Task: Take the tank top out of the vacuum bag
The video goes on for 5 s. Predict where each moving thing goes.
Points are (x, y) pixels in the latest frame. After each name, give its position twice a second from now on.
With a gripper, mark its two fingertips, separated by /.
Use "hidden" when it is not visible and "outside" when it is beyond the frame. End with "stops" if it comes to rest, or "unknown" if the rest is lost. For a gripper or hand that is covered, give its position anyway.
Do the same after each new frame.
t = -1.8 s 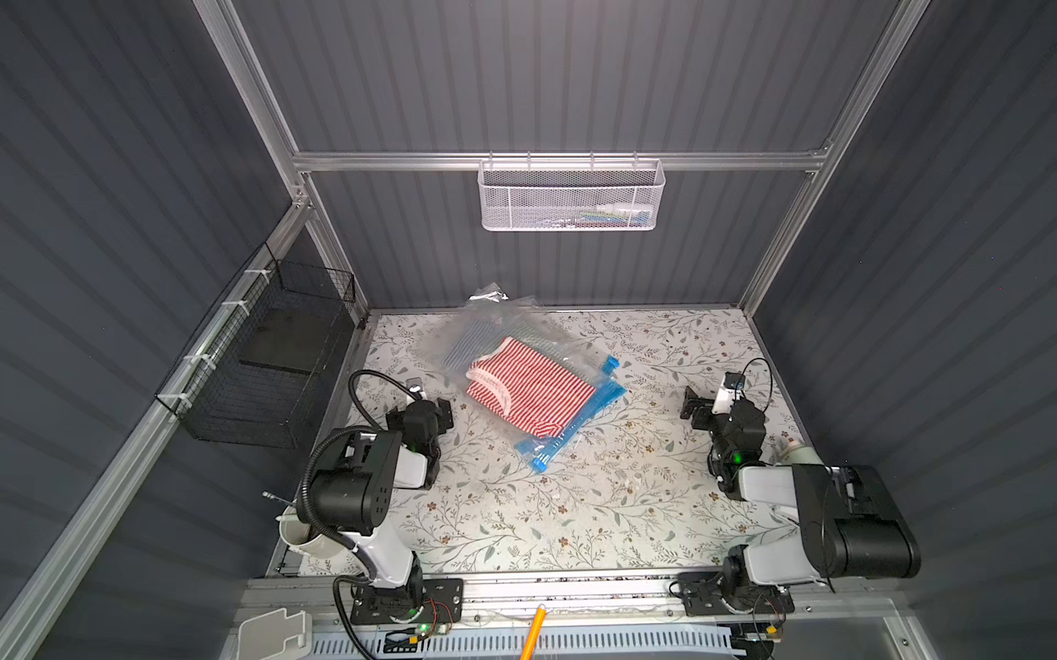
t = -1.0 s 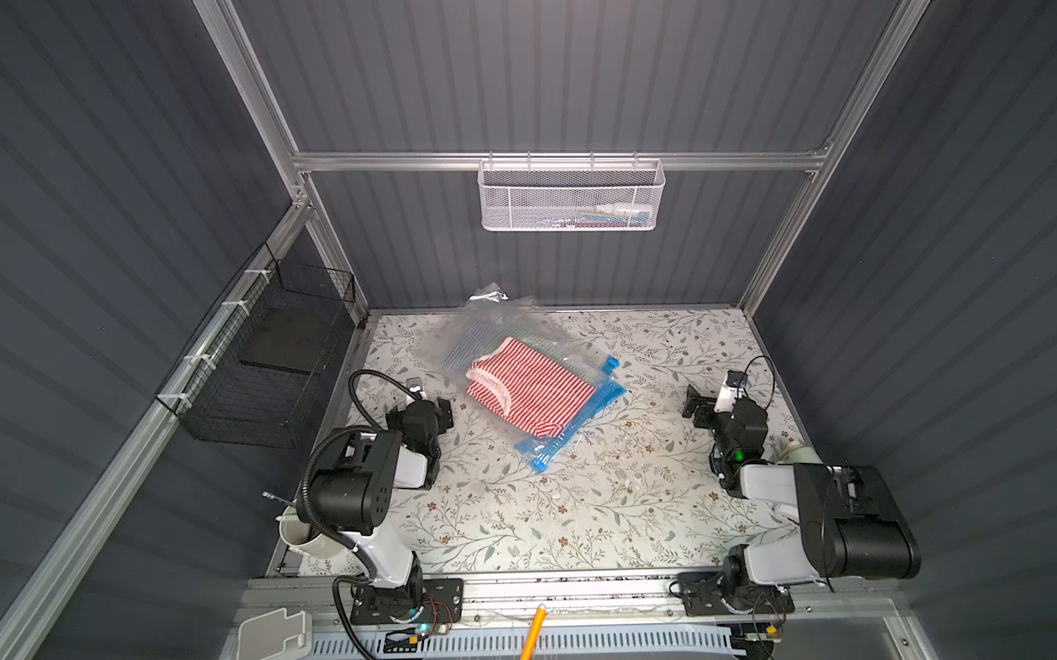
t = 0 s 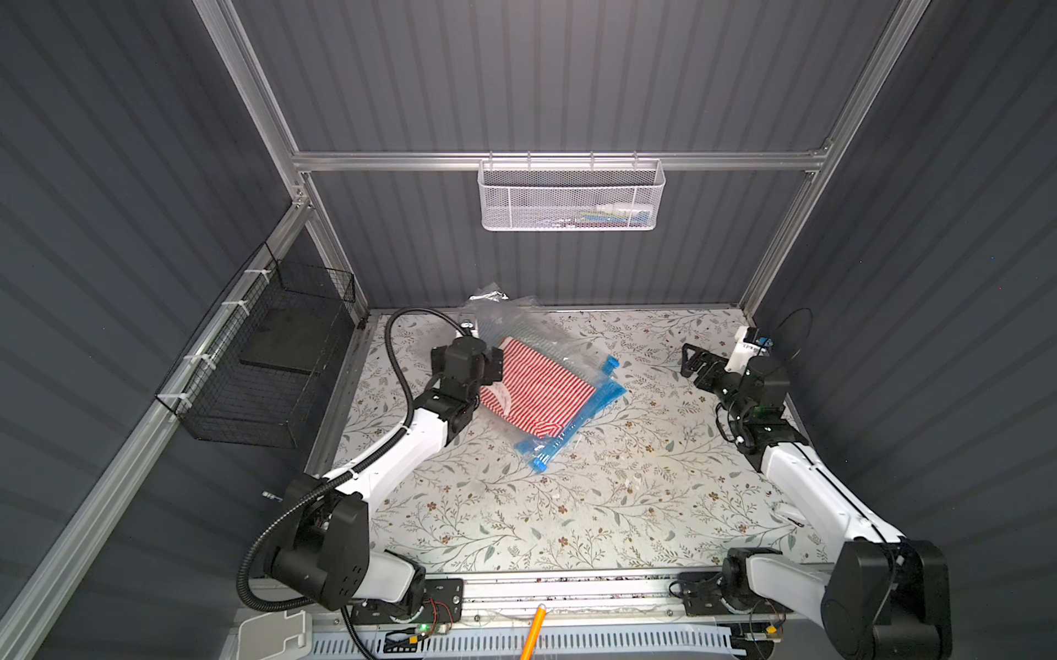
left gripper: (438, 353)/(497, 353) (535, 404)/(557, 422) (551, 405)/(561, 425) (567, 406)/(566, 428) (576, 408)/(572, 422) (576, 407)/(573, 414) (577, 405)/(574, 412) stops
right gripper: (685, 346)/(682, 373) (649, 386)/(664, 406) (648, 387)/(663, 407) (648, 389)/(663, 409) (645, 391)/(660, 410) (632, 397)/(646, 413) (615, 401)/(628, 417) (603, 403)/(615, 420) (595, 405)/(605, 421) stops

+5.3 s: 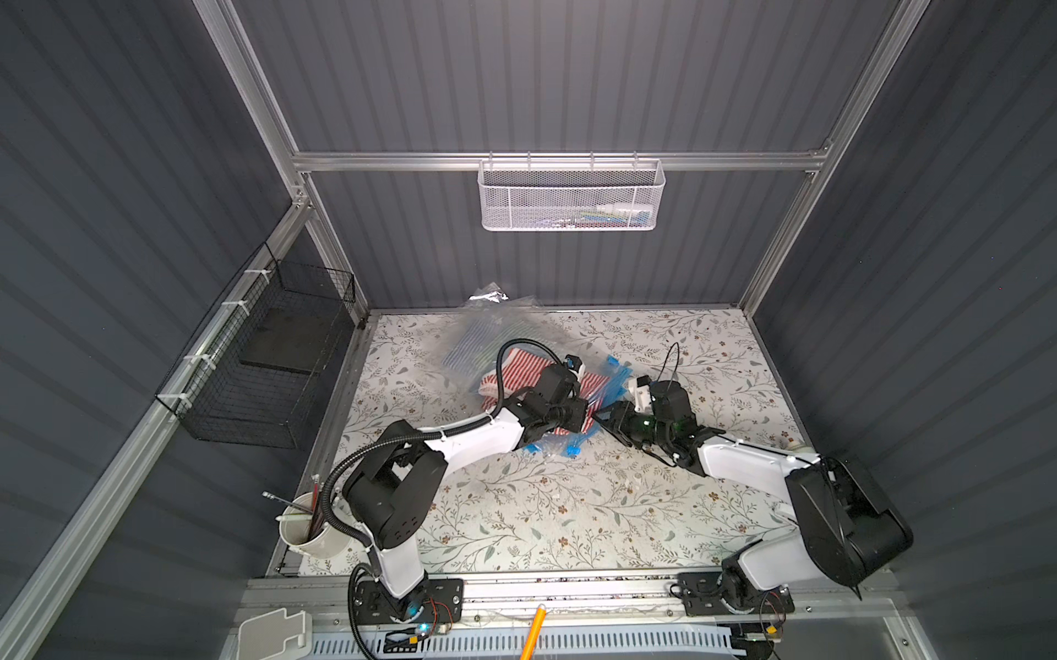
left gripper: (585, 408)/(581, 414) (586, 408)/(583, 416) (588, 406)/(583, 423) (587, 413)/(584, 432) (585, 425)/(586, 446) (590, 432)/(589, 450) (590, 430)/(588, 440) (590, 427)/(588, 435) (590, 425)/(588, 433) (590, 423)/(588, 432) (594, 416)/(591, 431)
right gripper: (591, 411)/(601, 424) (586, 411)/(595, 422) (586, 412)/(593, 422) (586, 411)/(592, 420) (586, 408)/(591, 417) (586, 404)/(591, 412) (586, 401)/(591, 409) (586, 400)/(591, 408) (586, 397)/(591, 405) (589, 396)/(594, 403) (594, 391)/(597, 397)

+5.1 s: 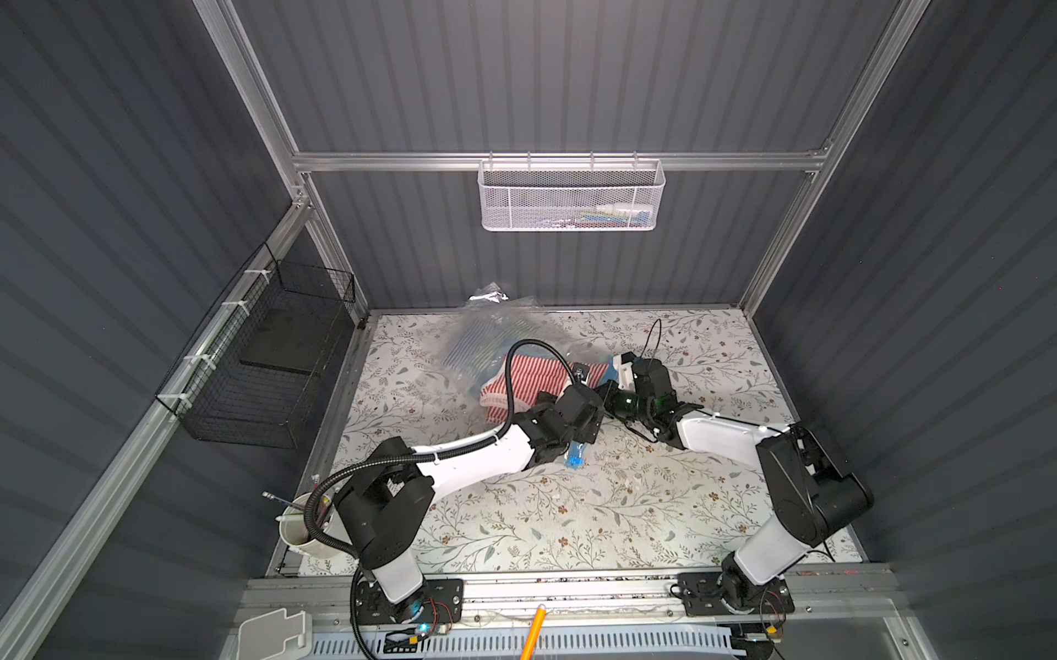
red and white striped tank top: (545, 388) (554, 388) (561, 388) (561, 388) (565, 386) (583, 380) (591, 381) stops
clear vacuum bag with blue zip: (535, 378) (542, 381) (547, 383) (547, 383) (550, 382) (566, 378) (571, 378) stops
left gripper: (595, 414)/(591, 431) (546, 385)/(544, 407) (502, 362)/(501, 388) (485, 367)/(483, 387) (488, 371)/(486, 382) (482, 370)/(481, 378) (484, 365)/(482, 373) (491, 349)/(489, 358) (492, 348)/(490, 356) (491, 348)/(489, 357) (508, 352)/(505, 367)
right gripper: (595, 389)/(598, 396) (599, 388)/(602, 393) (603, 386)/(606, 391) (603, 386)/(606, 391) (608, 384)/(612, 389) (626, 378)/(629, 383) (634, 380)/(637, 384) (635, 383)/(638, 388) (638, 380)/(641, 385) (644, 380)/(647, 388) (642, 385)/(646, 393)

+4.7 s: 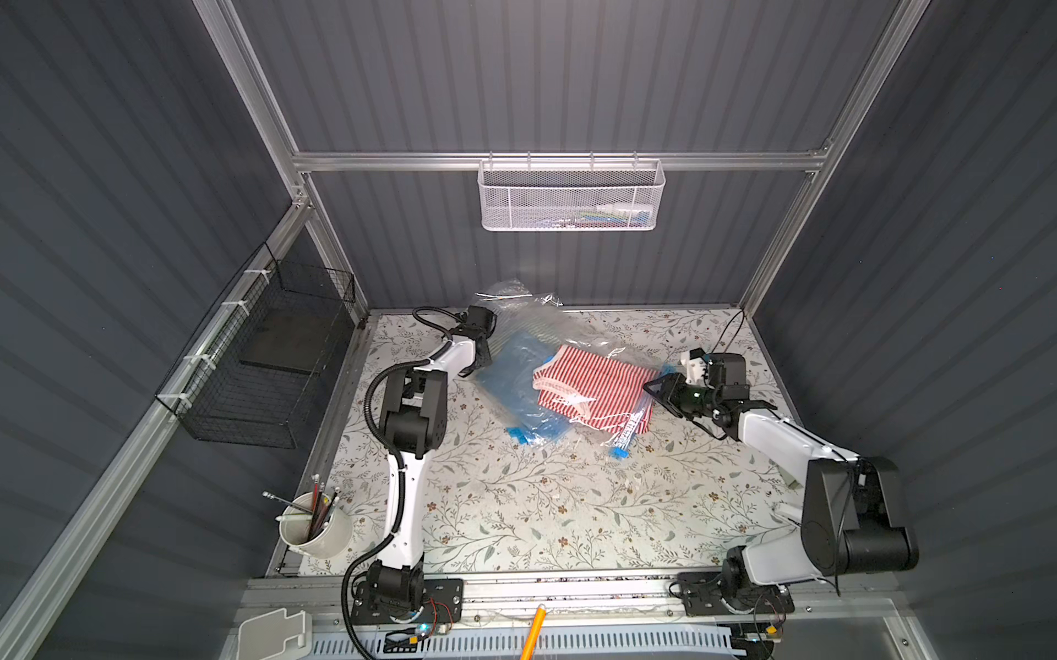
left gripper: (491, 348)/(489, 358) (523, 356)/(519, 374) (566, 376)/(561, 398) (612, 395)/(604, 416) (646, 413)/(636, 432) (637, 405)/(631, 419) stops

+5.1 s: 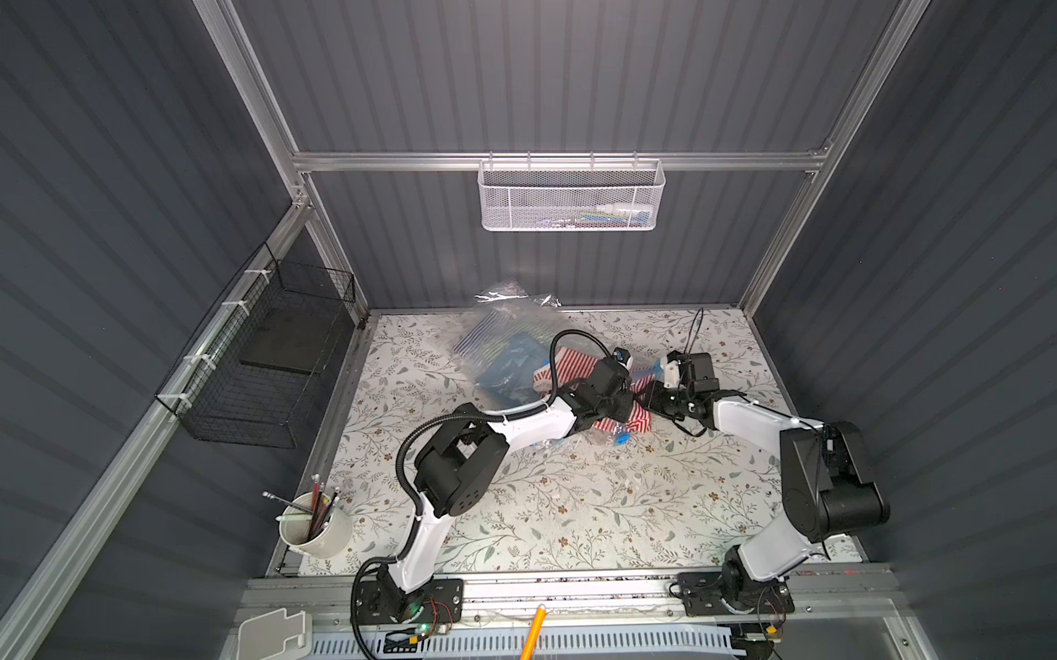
red and white striped tank top: (595, 391) (599, 390) (604, 388) (610, 390) (614, 394) (616, 396) (619, 395) (641, 393) (674, 401) (702, 406) (710, 407)
left gripper: (633, 403)/(629, 411) (631, 397)/(628, 405) (630, 391)/(627, 399) (627, 384)/(623, 395) (622, 375)/(617, 394) (601, 369)/(594, 390) (560, 362)/(554, 377) (560, 363)/(555, 371) (557, 363)/(552, 371) (553, 361)/(548, 370) (548, 360)/(542, 370)
right gripper: (634, 394)/(637, 401) (636, 392)/(639, 398) (637, 389)/(640, 394) (641, 386)/(644, 391) (644, 386)/(647, 391) (644, 387)/(648, 392) (651, 386)/(654, 391) (676, 383)/(679, 388) (707, 388)/(710, 393) (732, 388)/(735, 393) (734, 376)/(737, 384)

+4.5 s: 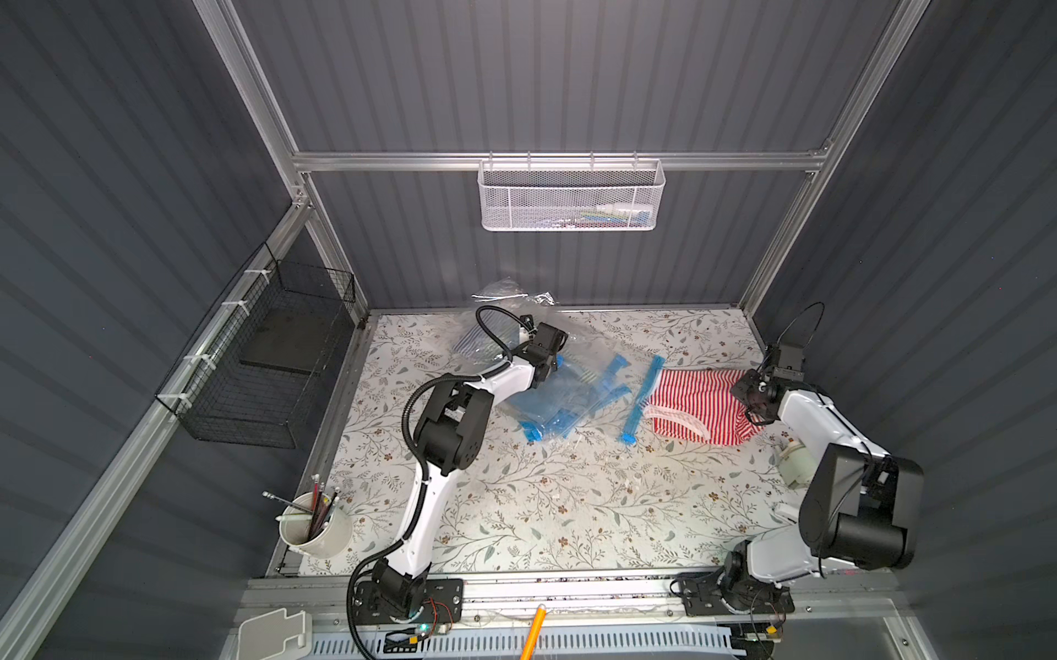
clear vacuum bag with blue zip: (580, 378) (574, 379) (569, 379) (570, 381) (570, 381) (570, 381) (565, 374) (566, 368) (588, 367) (610, 366) (628, 365)
left gripper: (553, 361)/(548, 370) (548, 360)/(542, 370) (543, 358)/(536, 371) (543, 358)/(535, 375) (538, 361)/(533, 380) (537, 371)/(533, 386) stops
right gripper: (732, 388)/(735, 393) (734, 376)/(737, 384) (736, 364)/(739, 376) (664, 363)/(672, 378) (624, 386)/(636, 399) (619, 391)/(631, 401) (622, 384)/(629, 392) (629, 376)/(632, 382) (653, 365)/(656, 372) (676, 355)/(680, 361) (694, 346)/(698, 354)

